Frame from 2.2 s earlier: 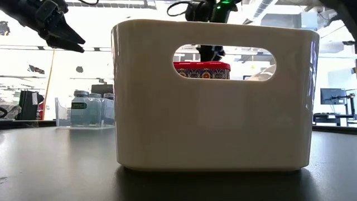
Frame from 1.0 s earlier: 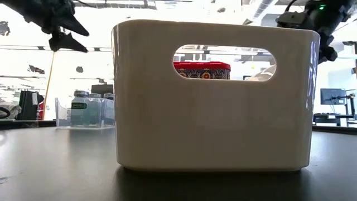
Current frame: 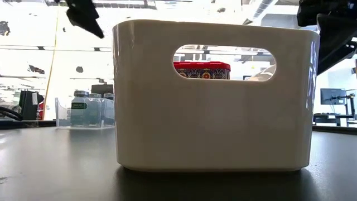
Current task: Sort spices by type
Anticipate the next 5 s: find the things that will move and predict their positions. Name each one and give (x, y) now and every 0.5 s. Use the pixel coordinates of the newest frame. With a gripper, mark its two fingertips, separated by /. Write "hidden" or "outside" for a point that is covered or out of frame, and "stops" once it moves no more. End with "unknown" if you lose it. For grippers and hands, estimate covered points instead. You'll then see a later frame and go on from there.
red patterned Trader Joe's paprika tin: hidden hidden hidden hidden hidden hidden hidden (16, 23) (89, 14) (162, 4) (194, 18)
robot's left gripper: (105, 36)/(99, 19) (26, 29)/outside outside outside outside outside outside outside outside outside outside
robot's right gripper: (305, 71)/(308, 82) (306, 71)/(308, 82) (306, 71)/(308, 82) (306, 71)/(307, 82) (305, 69)/(306, 81) (304, 68)/(305, 80) (303, 67)/(305, 80) (302, 65)/(304, 79) stops

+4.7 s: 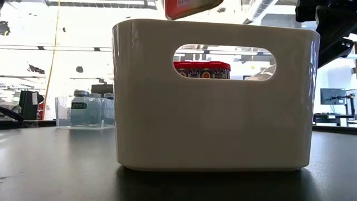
red patterned Trader Joe's paprika tin: (191, 0) (196, 30) (202, 60) (206, 81) (208, 90) (210, 98) (211, 103) stops
robot's left gripper: outside outside (167, 35)/outside (184, 63)/(183, 37) (188, 64)/(193, 36) (186, 64)/(192, 27) (211, 22)/outside (216, 10)/outside (209, 51)/(198, 29) (154, 56)/(150, 46) (109, 46)/(109, 43)
robot's right gripper: (301, 64)/(303, 78) (301, 64)/(303, 78) (301, 64)/(303, 78) (302, 64)/(303, 78) (302, 64)/(303, 78) (302, 64)/(303, 78) (302, 64)/(303, 78) (300, 64)/(305, 79) (290, 67)/(297, 80) (257, 69)/(269, 81) (228, 60)/(239, 67)

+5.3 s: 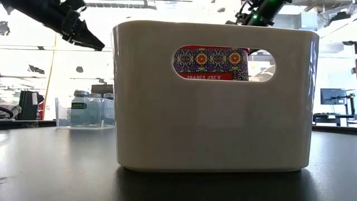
robot's left gripper: (103, 49)/(104, 47) (102, 50)/(104, 47) (102, 51)/(105, 46) (101, 52)/(103, 48) (99, 55)/(101, 51) stops
robot's right gripper: (226, 60)/(237, 64) (229, 64)/(240, 66) (236, 71)/(247, 73) (236, 72)/(250, 74) (233, 69)/(247, 73) (235, 63)/(248, 66) (241, 82)/(249, 82) (254, 100)/(259, 100) (264, 100)/(267, 101) (258, 100)/(264, 101) (253, 101)/(262, 101)

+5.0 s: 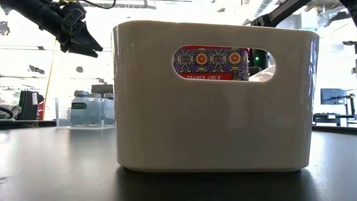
robot's right gripper: (253, 101)/(262, 101) (254, 101)/(264, 101) (260, 98)/(267, 101) (268, 94)/(274, 96) (272, 101)/(275, 104) (278, 111)/(280, 112) (281, 117)/(282, 117) (281, 119)/(281, 118) (282, 105)/(282, 104) (235, 54)/(239, 58) (170, 45)/(176, 52)

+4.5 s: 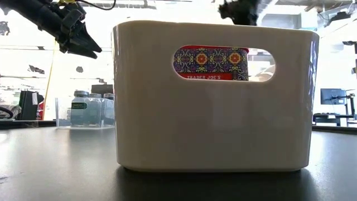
robot's left gripper: (97, 57)/(101, 52) (97, 57)/(101, 52) (96, 59)/(99, 54) (96, 59)/(99, 54) (96, 59)/(99, 54) (96, 61)/(100, 55) (123, 60)/(126, 53) (156, 53)/(160, 47) (185, 67)/(191, 60) (180, 78)/(186, 73) (179, 91)/(184, 86)
robot's right gripper: (235, 54)/(239, 58) (170, 45)/(176, 52) (171, 90)/(177, 94) (174, 99)/(183, 103) (173, 87)/(182, 93) (198, 60)/(203, 65) (257, 70)/(266, 80) (280, 86)/(286, 95) (288, 91)/(293, 99) stops

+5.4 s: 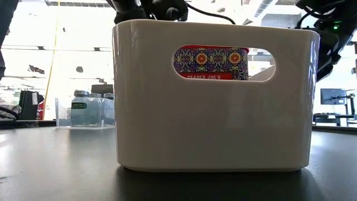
glass spice jar with green label: hidden hidden hidden hidden (102, 71) (101, 81) (100, 96) (98, 105) (100, 107) stops
robot's left gripper: (179, 97)/(182, 95) (181, 103)/(183, 102) (181, 99)/(182, 98) (152, 71)/(149, 69) (114, 61)/(111, 60) (104, 77)/(100, 75) (107, 91)/(101, 90) (103, 100)/(97, 99) (105, 101)/(100, 100) (107, 103)/(102, 102) (104, 104)/(101, 104)
robot's right gripper: (287, 91)/(292, 99) (287, 91)/(292, 99) (287, 94)/(291, 101) (283, 96)/(289, 104) (271, 85)/(278, 97) (261, 75)/(268, 90) stops

